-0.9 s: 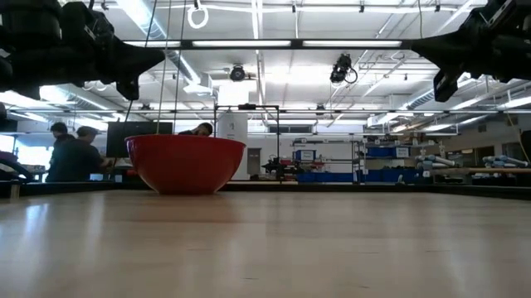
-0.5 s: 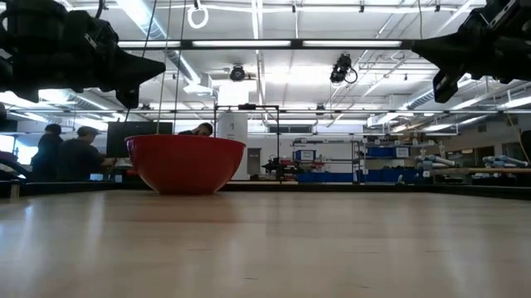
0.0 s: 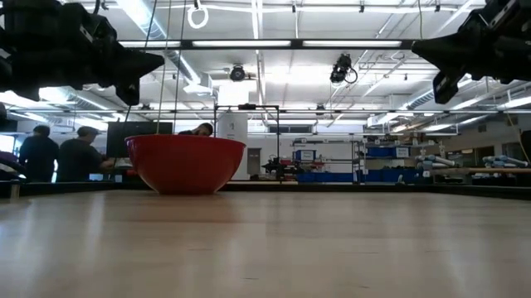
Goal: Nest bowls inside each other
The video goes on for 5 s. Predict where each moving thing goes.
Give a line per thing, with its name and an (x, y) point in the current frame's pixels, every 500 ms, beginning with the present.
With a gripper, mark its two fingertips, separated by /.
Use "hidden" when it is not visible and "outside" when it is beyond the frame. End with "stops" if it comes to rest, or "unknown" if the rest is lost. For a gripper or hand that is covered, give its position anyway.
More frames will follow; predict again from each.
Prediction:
robot's left gripper: (163, 60)/(163, 60) (155, 43)/(155, 43) (144, 53)/(143, 53) (136, 56)/(136, 56) (142, 52)/(142, 52) (142, 54)/(142, 54) (142, 63)/(142, 63) (132, 58)/(132, 58) (131, 67)/(131, 67) stops
robot's right gripper: (413, 49)/(412, 50) (415, 48)/(414, 49) (412, 58)/(411, 58) (411, 58)/(410, 59) (411, 58)/(410, 59) (411, 56)/(411, 57) (416, 50)/(415, 51) (418, 66)/(418, 66) stops

